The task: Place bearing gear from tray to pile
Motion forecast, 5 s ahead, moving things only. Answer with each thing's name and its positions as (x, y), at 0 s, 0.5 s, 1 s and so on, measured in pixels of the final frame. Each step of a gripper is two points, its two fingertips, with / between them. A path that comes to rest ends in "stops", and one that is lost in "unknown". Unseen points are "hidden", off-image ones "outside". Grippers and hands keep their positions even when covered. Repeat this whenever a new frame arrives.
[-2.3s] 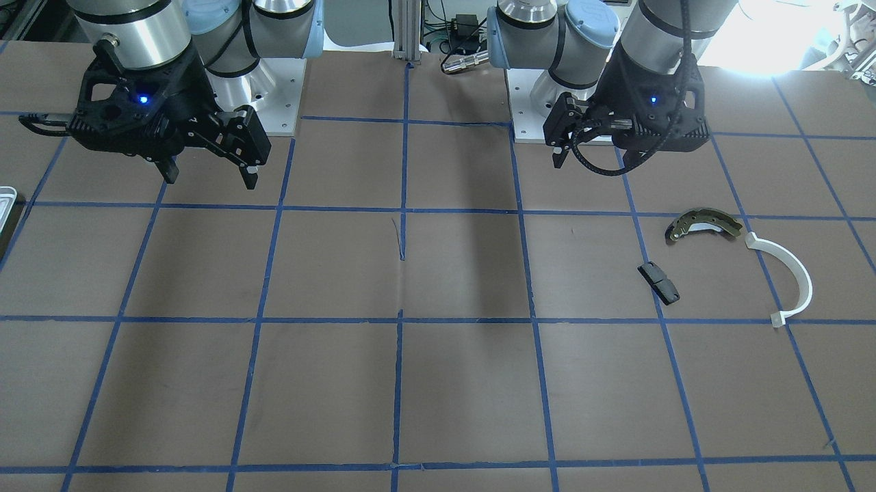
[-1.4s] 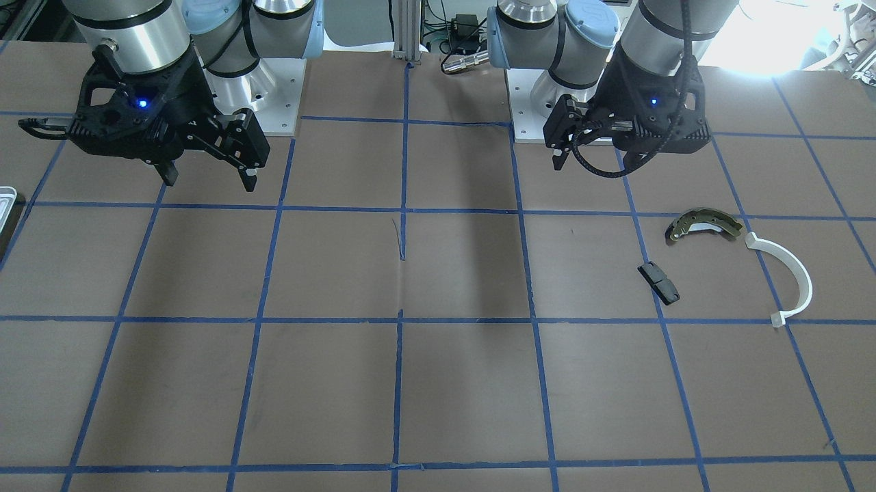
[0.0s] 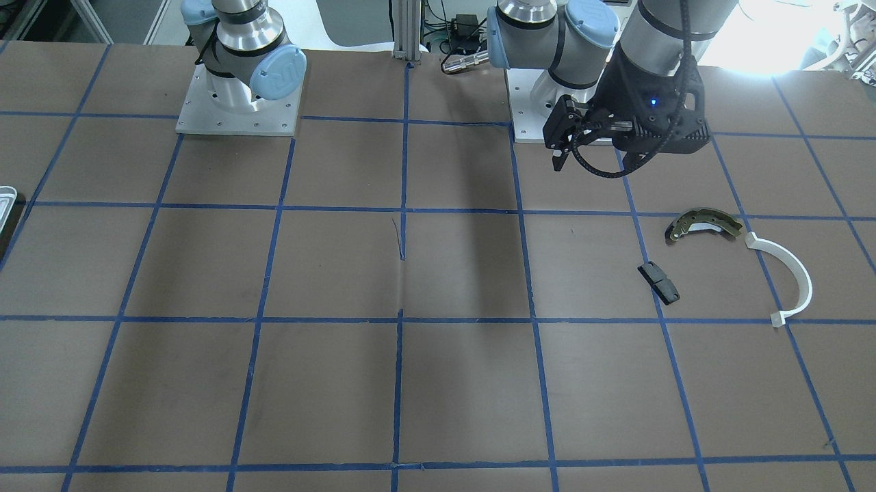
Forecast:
robot's right gripper: outside outside outside outside outside outside outside outside outside (99, 240)/(81, 244) (247, 271)/(231, 271)

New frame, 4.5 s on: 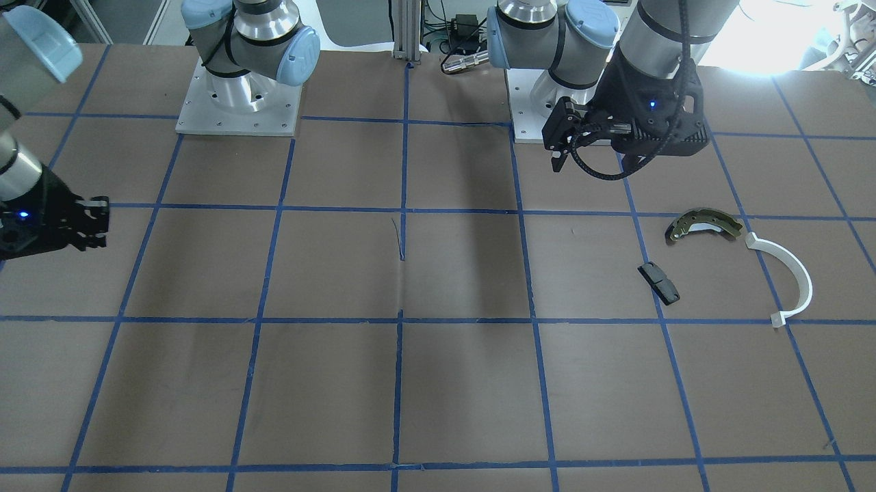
robot's left gripper: (621, 170)/(557, 168) (620, 170)/(557, 168) (620, 170)/(557, 168) (620, 170)/(557, 168) (610, 180)/(547, 178) (511, 240)/(450, 238) (437, 280)/(384, 282) (419, 292)/(370, 294) (425, 295)/(377, 298) (429, 297)/(384, 299) (422, 303)/(393, 304)
robot's right gripper: (96, 240)/(79, 243) (244, 270)/(229, 270) (371, 300)/(357, 298) (406, 304)/(383, 301) (340, 286)/(285, 282) (141, 248)/(74, 249) (2, 239)/outside outside outside outside outside

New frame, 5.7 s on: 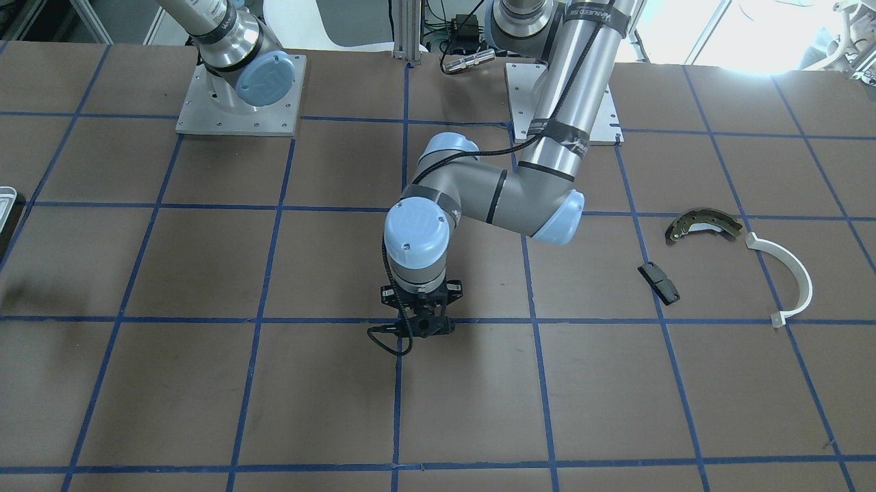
robot's left gripper: (469, 314)/(457, 315) (595, 301)/(582, 300) (701, 289)/(689, 288) (727, 289)/(714, 288) (759, 295)/(711, 288) (709, 305)/(655, 298) (622, 304)/(568, 298) (528, 296)/(478, 291) (460, 299)/(410, 297) (426, 302)/(378, 304) (419, 299)/(378, 301)
robot's right gripper: outside (154, 242)/(140, 242) (315, 284)/(302, 282) (392, 292)/(380, 288) (406, 294)/(383, 287) (372, 296)/(324, 282) (255, 249)/(196, 236) (193, 194)/(119, 178) (206, 183)/(132, 168) (222, 185)/(147, 173) (228, 184)/(153, 173)

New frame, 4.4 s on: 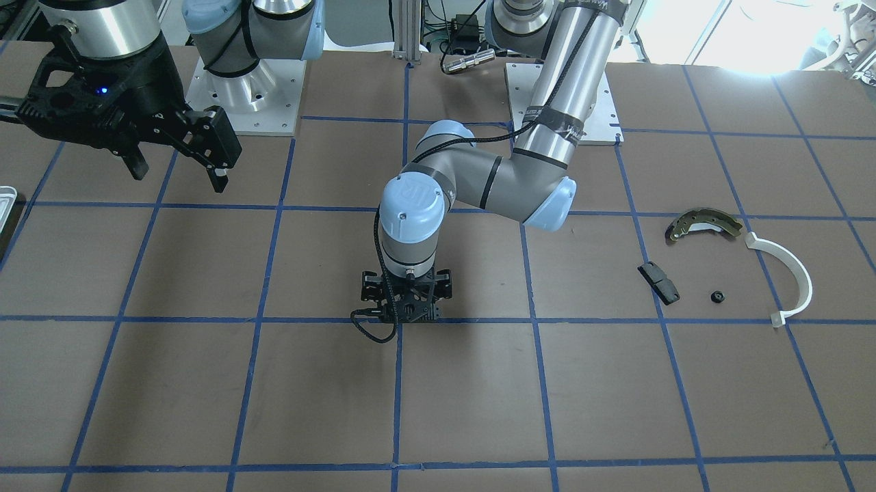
robot's left gripper: (430, 303)/(382, 304) (420, 299)/(376, 301) (408, 301)/(393, 302) (439, 302)/(426, 303) (574, 287)/(560, 287) (670, 277)/(657, 276) (702, 291)/(689, 289) (710, 302)/(698, 300) (717, 299)/(705, 298) (728, 298)/(698, 294) (716, 288)/(665, 281)

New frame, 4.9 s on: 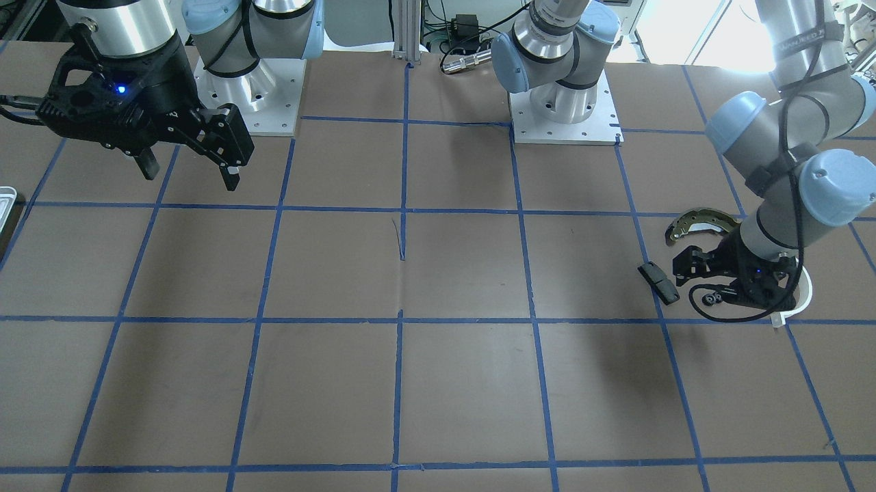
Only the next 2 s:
robot's left gripper: (726, 291)/(677, 283) (649, 259)/(589, 255) (627, 184)/(561, 181) (636, 165)/(569, 162) (647, 162)/(581, 160)

